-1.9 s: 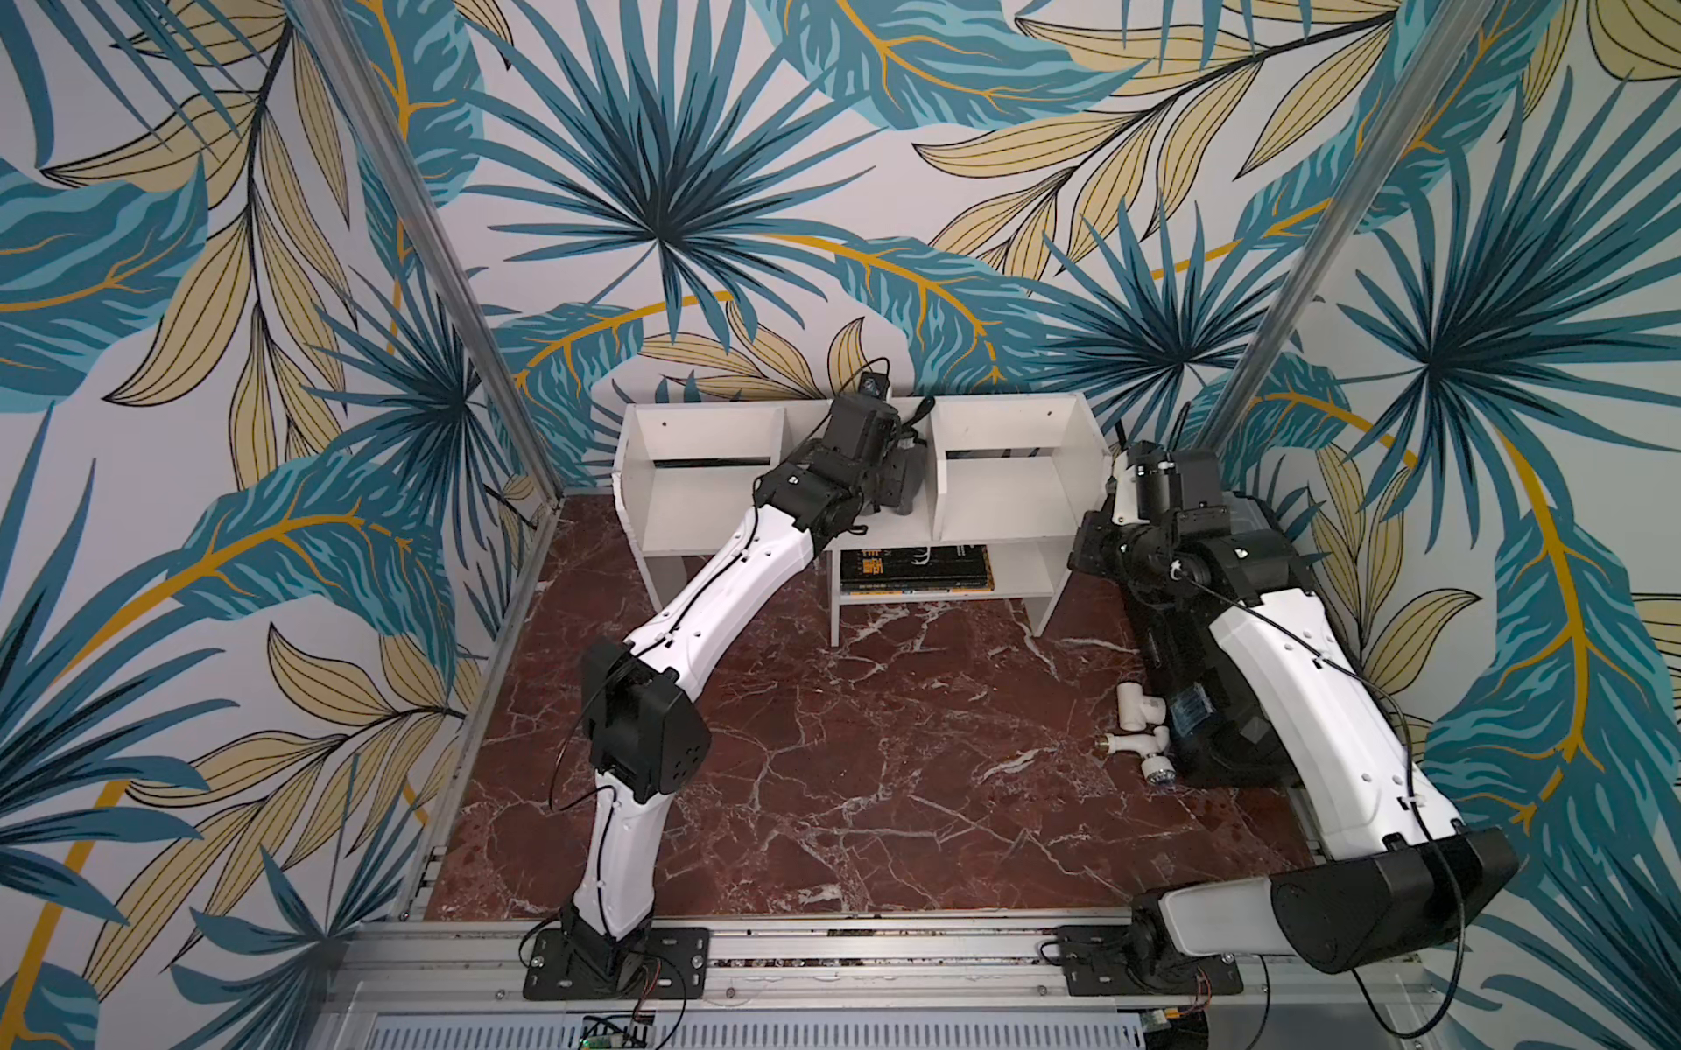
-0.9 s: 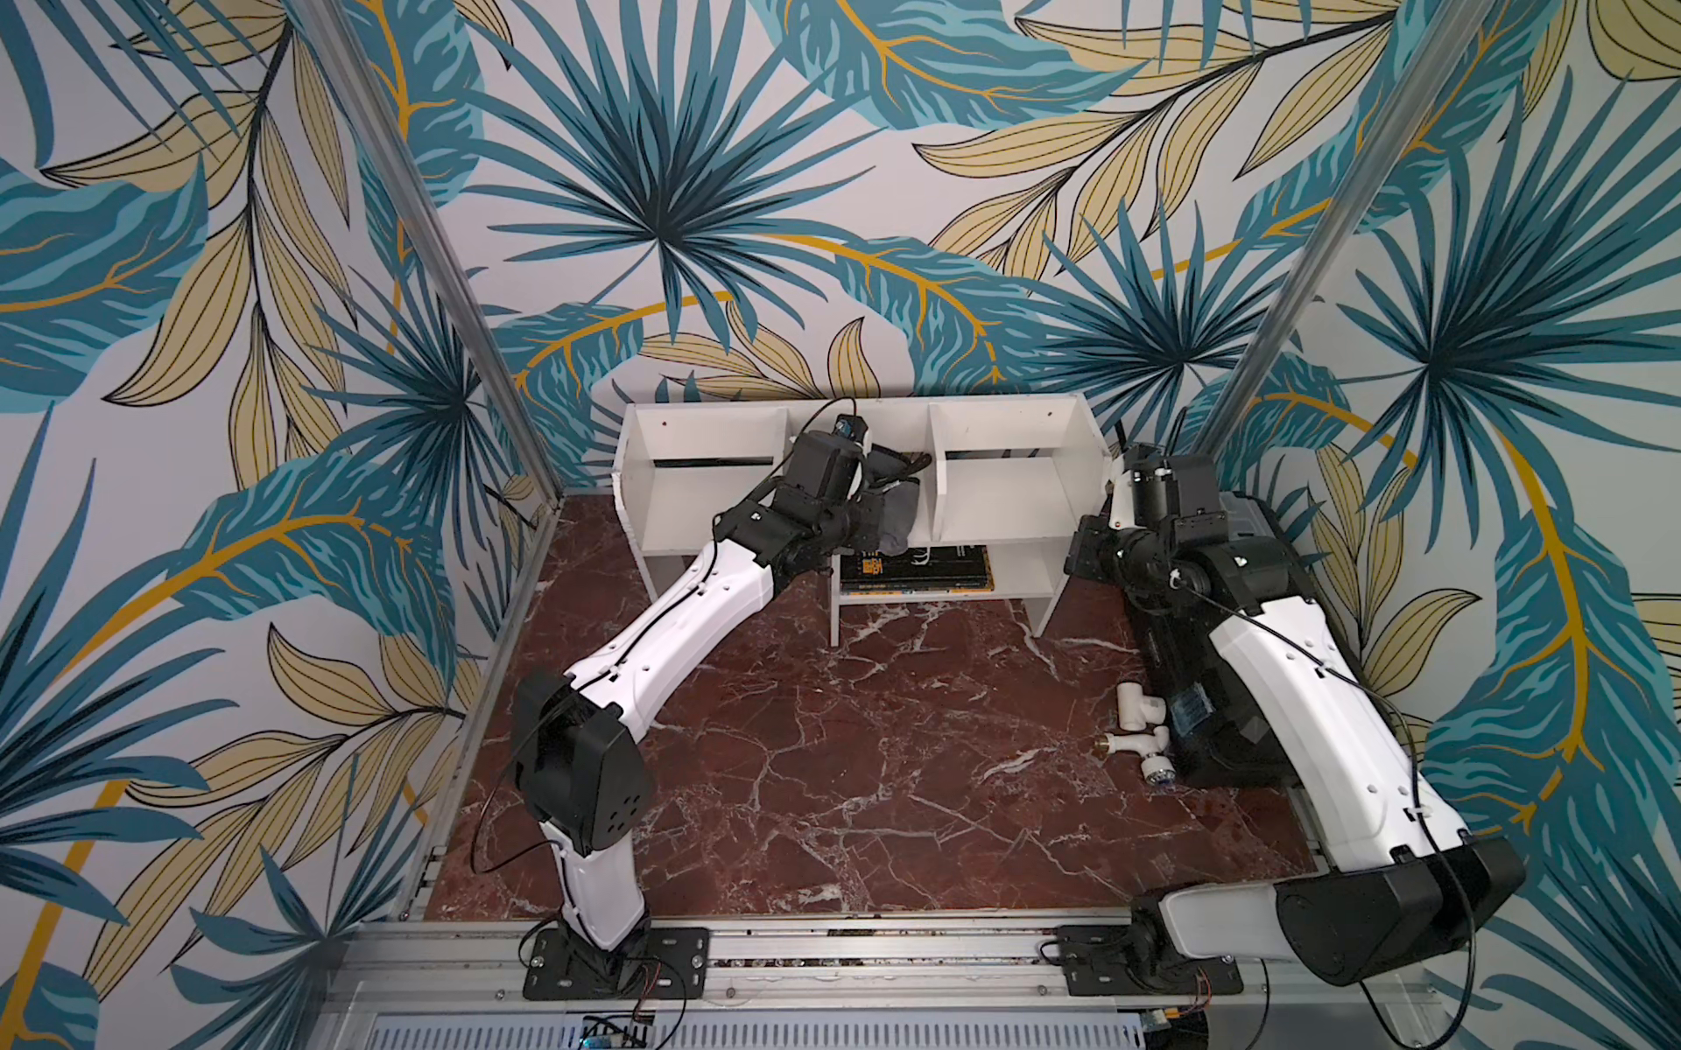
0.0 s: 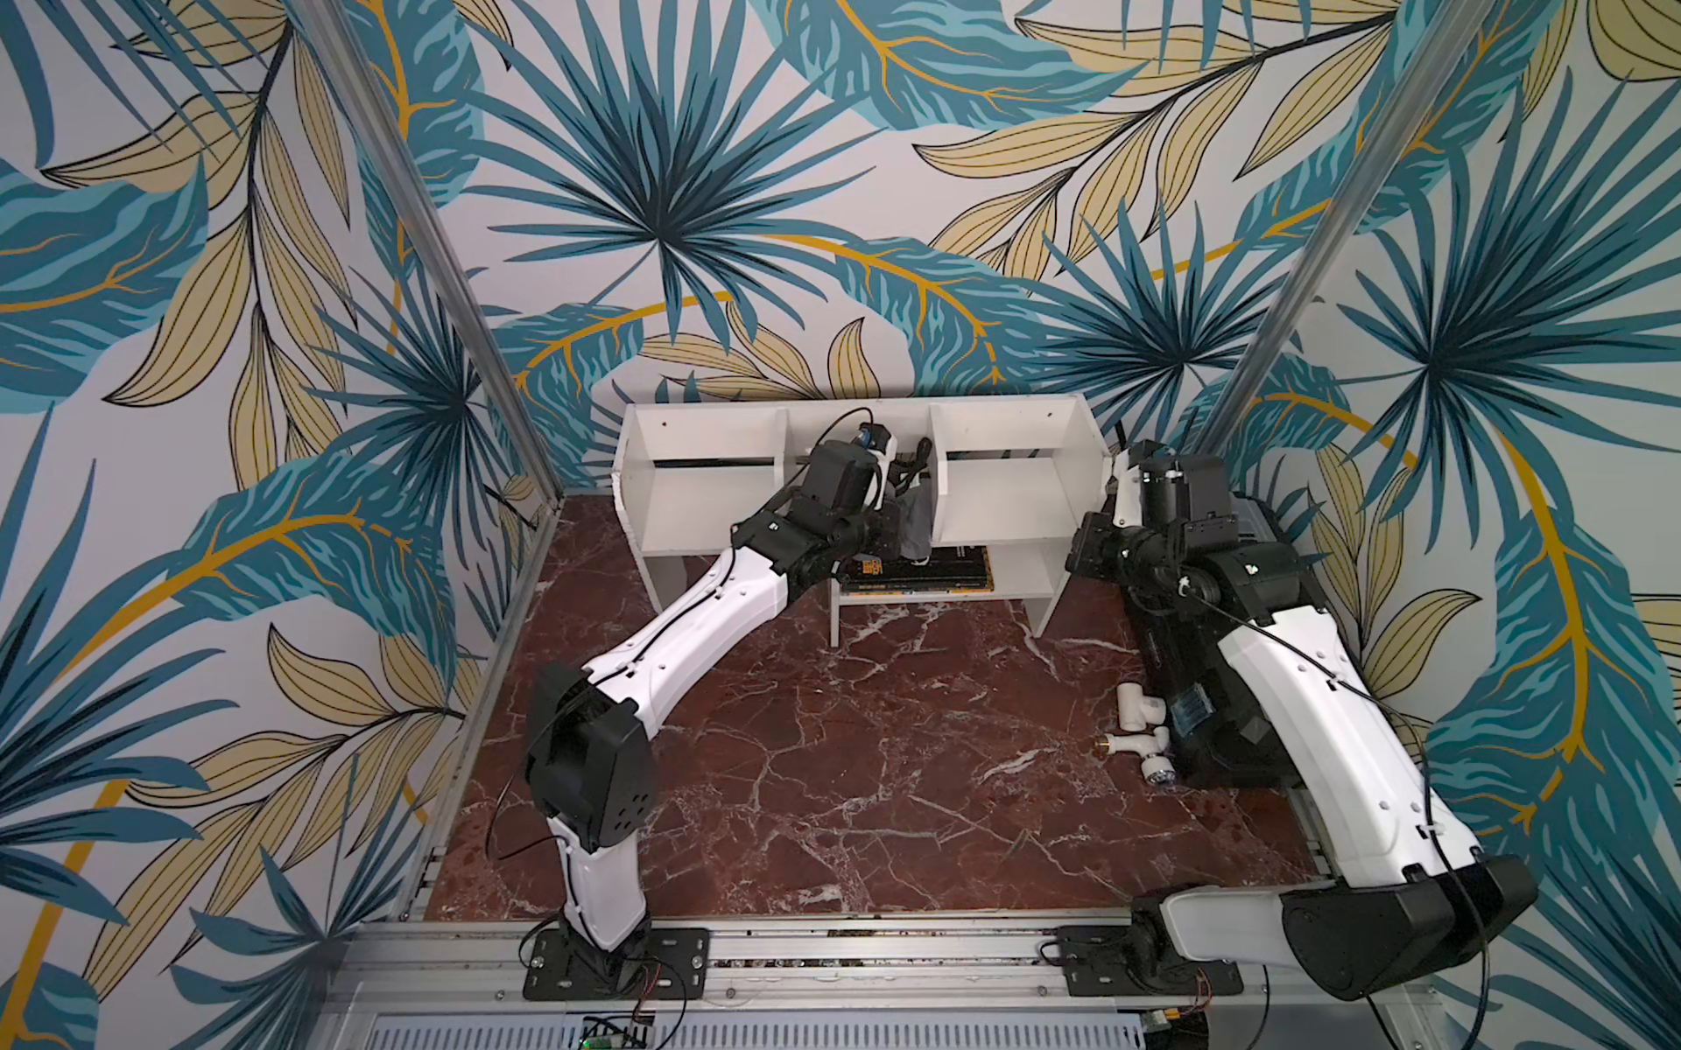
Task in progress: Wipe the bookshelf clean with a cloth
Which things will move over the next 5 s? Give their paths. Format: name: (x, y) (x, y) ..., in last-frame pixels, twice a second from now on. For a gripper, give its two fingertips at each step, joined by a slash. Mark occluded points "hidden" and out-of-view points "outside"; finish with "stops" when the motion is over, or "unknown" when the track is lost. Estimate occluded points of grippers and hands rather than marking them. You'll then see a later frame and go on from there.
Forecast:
grey cloth: (906, 514) (869, 478) (875, 504) (875, 483) (870, 430) (893, 498) (873, 469) (821, 408) (709, 438) (751, 491) (741, 470)
robot's left gripper: (890, 510)/(896, 512) (845, 463)/(851, 464) (877, 498)/(884, 499) (849, 497)/(856, 498) (857, 405)/(863, 405) (865, 478)/(872, 480) (861, 460)/(868, 462) (810, 383)/(818, 384) (680, 419)/(688, 418) (737, 475)/(743, 475) (716, 450)/(723, 449)
robot's right gripper: (1077, 539)/(1078, 539) (1068, 538)/(1070, 539) (1067, 549)/(1068, 550) (1067, 552)/(1068, 552) (1064, 550)/(1066, 550) (1068, 541)/(1070, 541) (1071, 524)/(1072, 525) (1060, 498)/(1106, 505) (1077, 460)/(1130, 468) (1098, 481)/(1104, 481) (1096, 481)/(1103, 481)

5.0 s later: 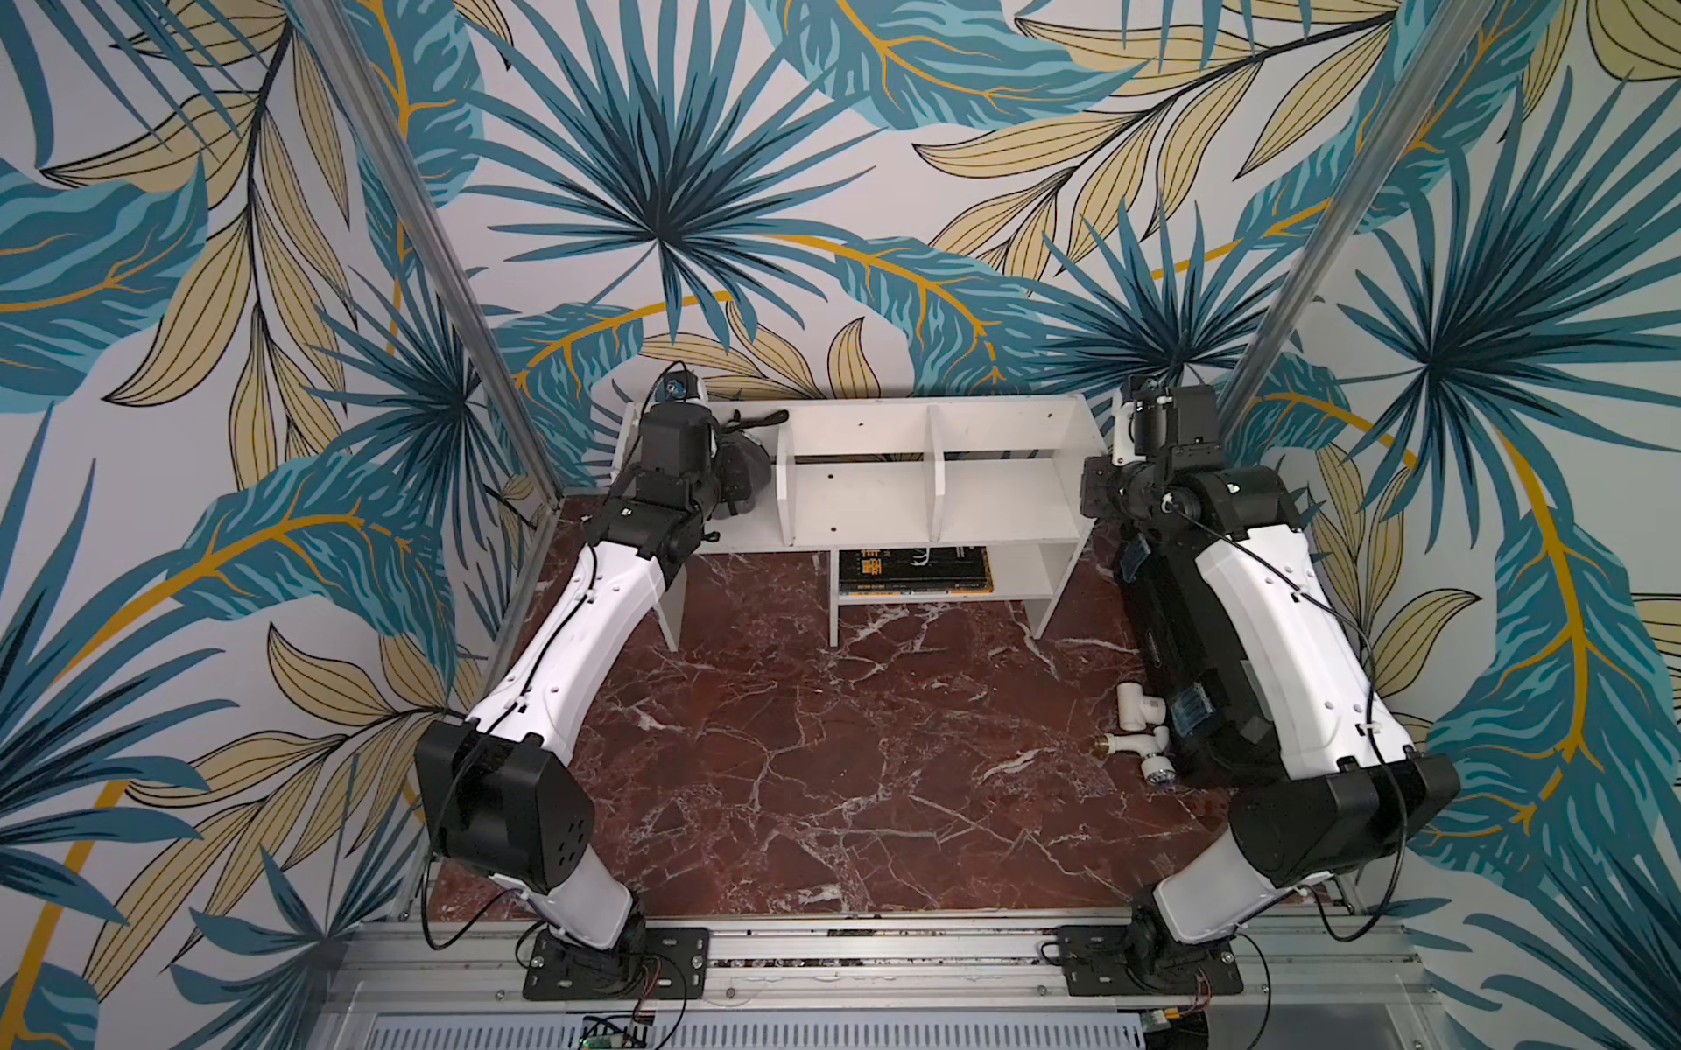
grey cloth: (741, 470) (725, 507) (718, 497) (712, 488) (754, 514) (707, 501) (729, 492) (747, 499) (737, 455) (729, 495) (749, 505)
robot's left gripper: (716, 450)/(723, 449) (693, 499)/(700, 498) (735, 461)/(742, 460) (681, 471)/(689, 470) (730, 512)/(737, 511) (673, 507)/(680, 505) (727, 452)/(734, 451) (684, 507)/(691, 506) (707, 429)/(714, 428) (707, 477)/(714, 476) (720, 506)/(726, 506)

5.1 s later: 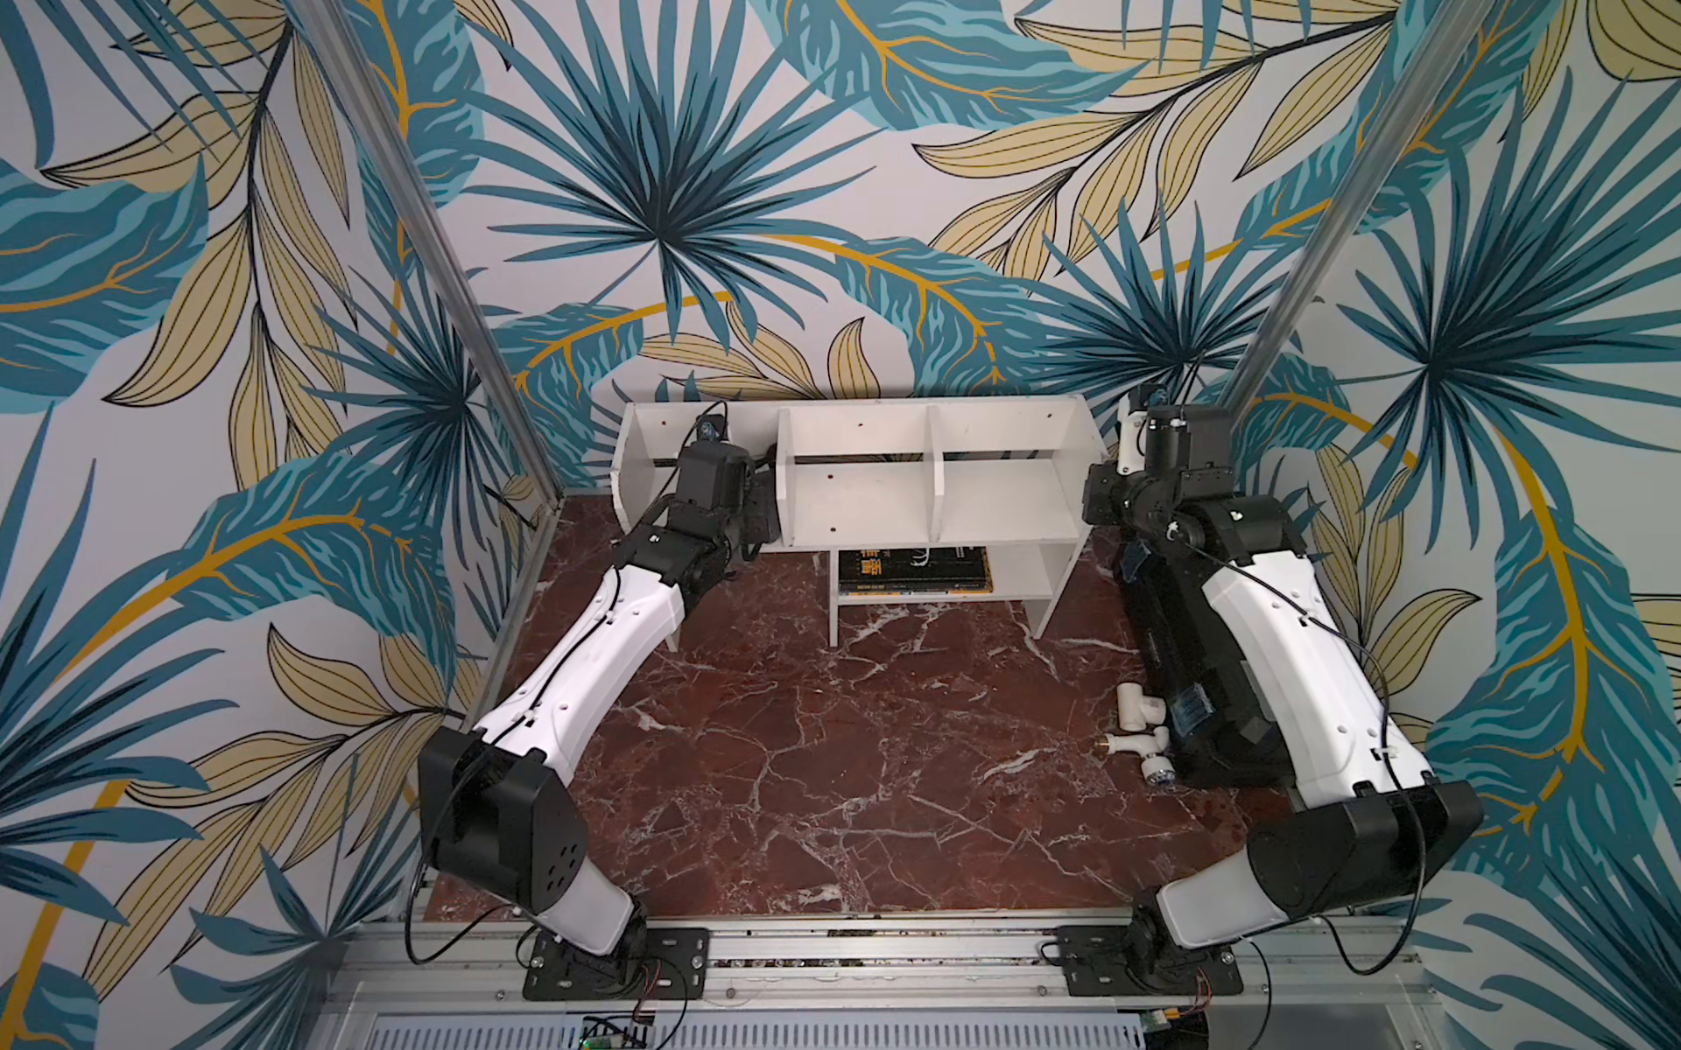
grey cloth: (754, 504) (704, 432) (692, 409) (729, 439) (716, 476) (745, 484) (682, 430) (699, 436) (746, 451) (793, 465) (776, 471)
robot's left gripper: (733, 495)/(739, 495) (654, 389)/(661, 387) (648, 393)/(655, 391) (724, 422)/(731, 421) (685, 471)/(692, 470) (733, 493)/(740, 492) (636, 402)/(644, 400) (656, 401)/(664, 400) (779, 370)/(786, 370) (797, 435)/(804, 438) (706, 467)/(713, 467)

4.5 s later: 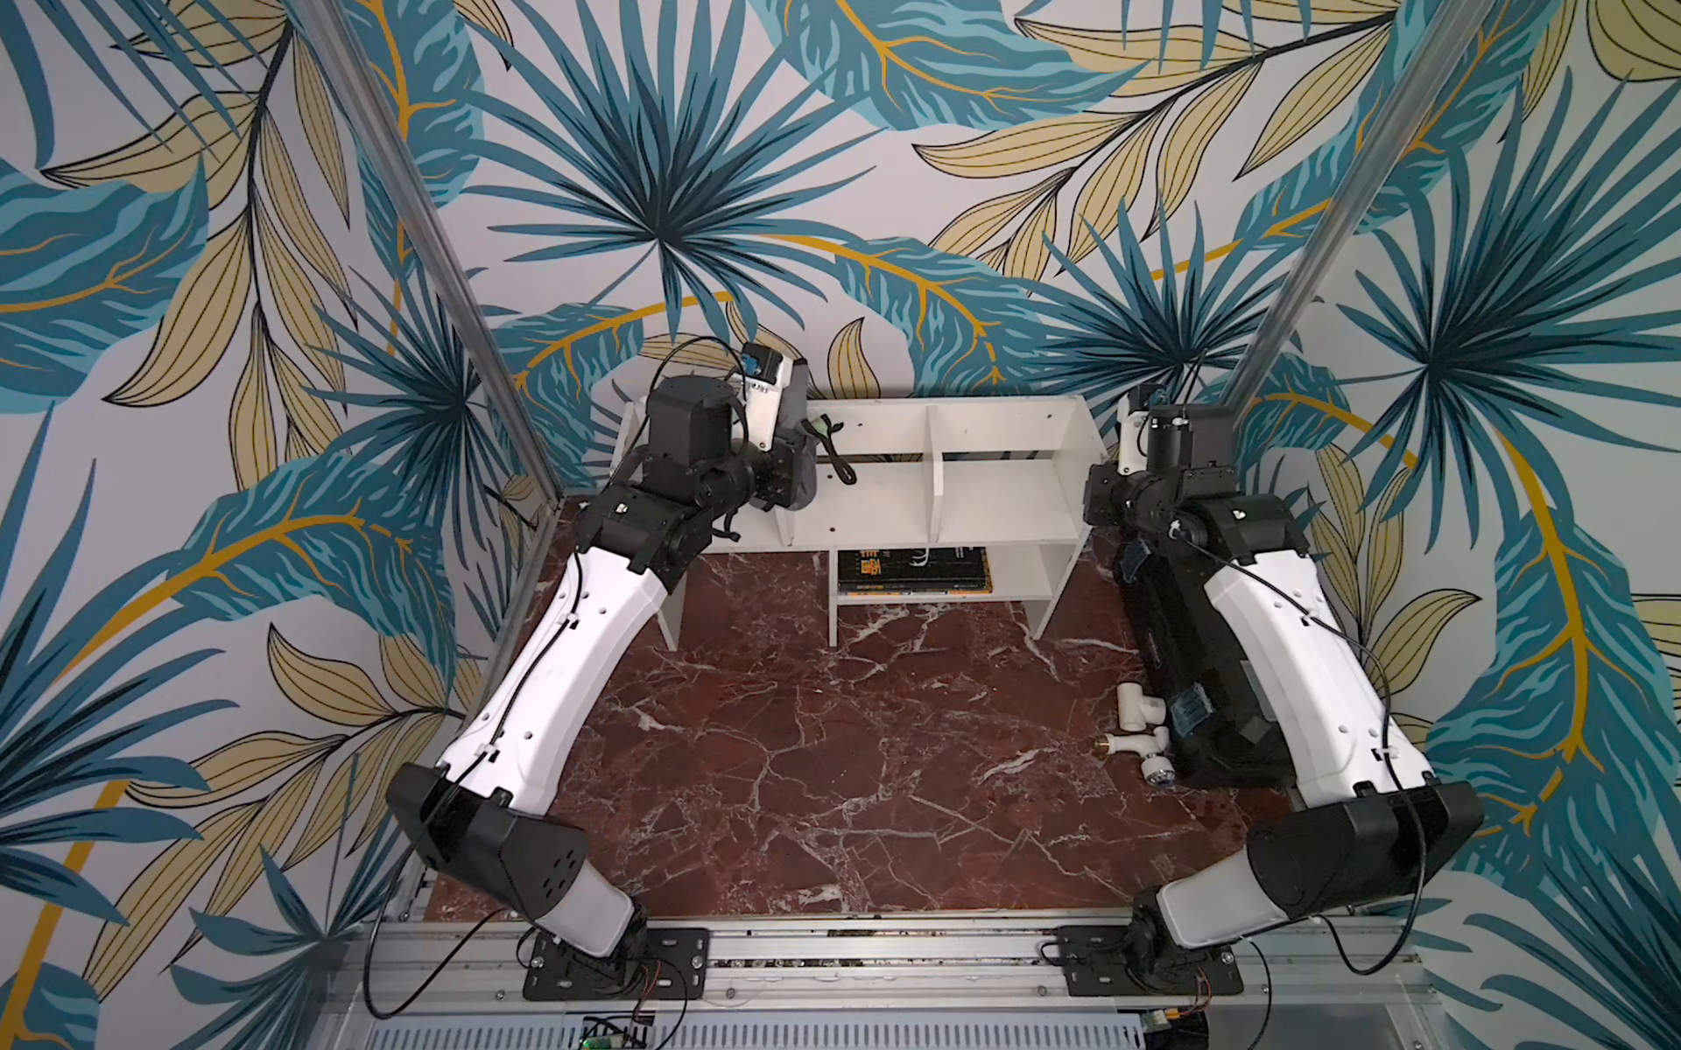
grey cloth: (793, 465) (776, 471) (758, 478) (748, 491) (742, 508) (824, 481) (911, 537) (883, 651) (848, 714) stops
robot's left gripper: (797, 436)/(804, 438) (706, 467)/(713, 467) (741, 489)/(748, 489) (710, 475)/(717, 474) (713, 498)/(720, 497) (801, 410)/(810, 412) (925, 546)/(932, 551) (876, 632)/(882, 636) (824, 646)/(888, 672) (625, 577)/(702, 575) (574, 657)/(642, 638)
robot's right gripper: (1093, 481)/(1100, 481) (1093, 481)/(1100, 481) (1093, 481)/(1100, 481) (1093, 481)/(1100, 481) (1093, 481)/(1100, 481) (1093, 481)/(1100, 481) (1065, 489)/(1115, 494) (1101, 546)/(1179, 560) (1070, 644)/(1136, 666) (1087, 638)/(1155, 666) (1099, 651)/(1169, 670)

